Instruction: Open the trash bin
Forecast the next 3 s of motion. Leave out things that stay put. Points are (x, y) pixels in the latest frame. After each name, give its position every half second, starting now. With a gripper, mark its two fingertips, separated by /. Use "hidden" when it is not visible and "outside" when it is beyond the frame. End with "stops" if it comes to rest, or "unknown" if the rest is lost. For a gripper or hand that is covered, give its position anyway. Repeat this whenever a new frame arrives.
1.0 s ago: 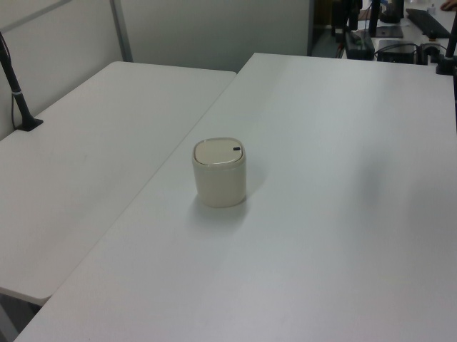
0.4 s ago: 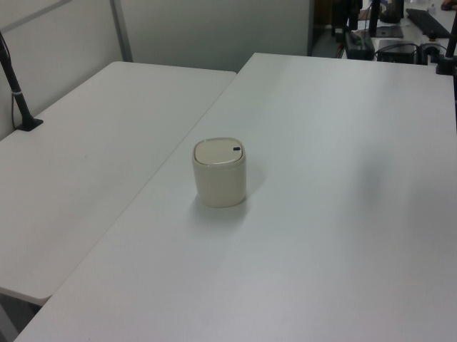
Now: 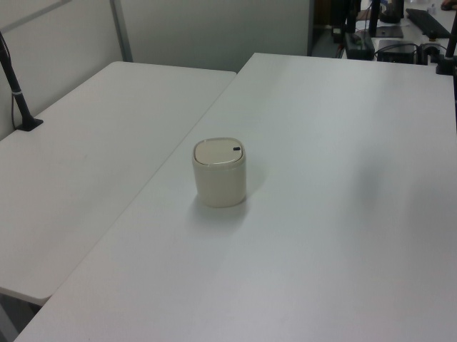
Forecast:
gripper: (351, 34)/(339, 44) (349, 36)/(338, 45) (327, 67)/(325, 70) (284, 104)/(284, 104) (242, 125)/(242, 125) (232, 151)/(232, 152) (231, 134)/(231, 134)

